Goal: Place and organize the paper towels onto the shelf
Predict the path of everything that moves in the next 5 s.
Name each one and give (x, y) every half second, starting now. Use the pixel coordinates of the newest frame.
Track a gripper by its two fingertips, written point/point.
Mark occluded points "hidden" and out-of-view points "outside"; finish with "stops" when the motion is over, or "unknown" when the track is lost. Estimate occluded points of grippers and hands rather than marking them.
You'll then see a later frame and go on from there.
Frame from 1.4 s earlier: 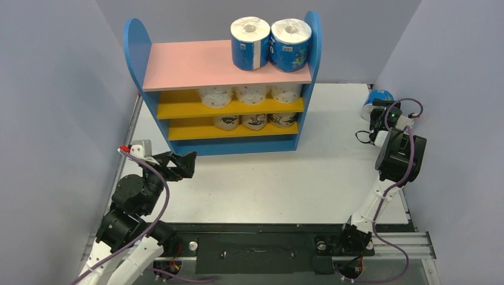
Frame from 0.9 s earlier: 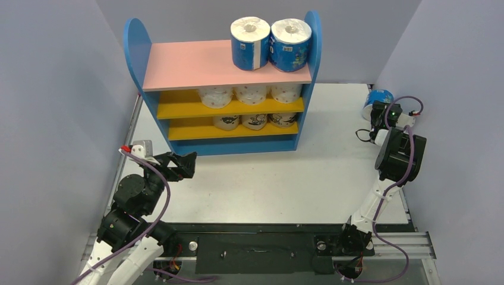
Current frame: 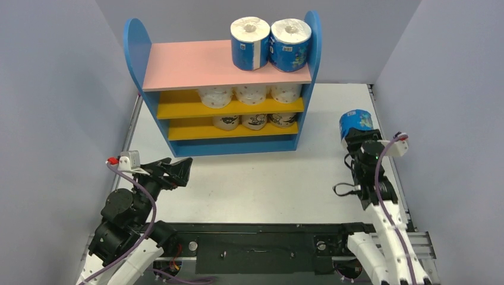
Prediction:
blue-wrapped paper towel roll: (357, 128) (351, 160) (308, 172) (270, 181) hidden hidden (252, 198) (252, 198) (248, 198) (223, 147) (208, 79)
robot's left gripper: (173, 157)/(192, 157) (183, 159)/(199, 158) (200, 163)/(217, 161) (202, 167)/(219, 164) (202, 176)/(220, 172) (207, 180)/(226, 177) (228, 189)/(249, 190) (231, 188)/(251, 191) (241, 192)/(247, 193) (220, 146)/(226, 147) (179, 68)/(187, 67)
robot's right gripper: (352, 129)/(354, 136) (349, 160)/(356, 165) (310, 173)/(319, 172) (259, 191)/(266, 185) (244, 207)/(248, 201) (239, 210)/(254, 193) (283, 175)/(302, 173) (278, 177)/(297, 176) (279, 178)/(297, 177) (280, 175)/(298, 174) (279, 173)/(297, 171)

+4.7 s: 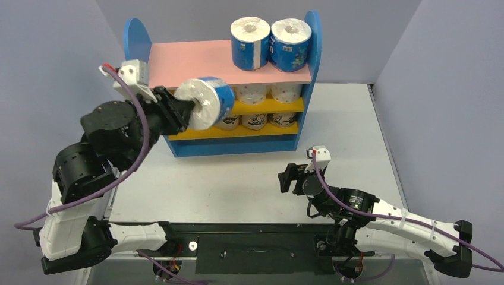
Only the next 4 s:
blue-wrapped paper towel roll: (205, 102) (210, 58) (209, 50) (208, 52) (206, 53) (206, 52) (212, 50) (210, 47) (209, 46)
robot's left gripper: (189, 101)/(196, 101) (192, 58)/(200, 57) (192, 51)/(200, 49) (187, 51)/(195, 49) (188, 54)/(195, 52) (185, 54)/(199, 50) (179, 52)/(205, 44) (176, 49)/(204, 40) (159, 77)/(188, 71)
robot's right gripper: (278, 175)/(297, 173) (283, 168)/(302, 167) (286, 165)/(304, 165) (284, 165)/(302, 165) (284, 165)/(302, 165) (285, 164)/(303, 164) (285, 164)/(303, 164) (285, 164)/(303, 164) (291, 161)/(310, 162)

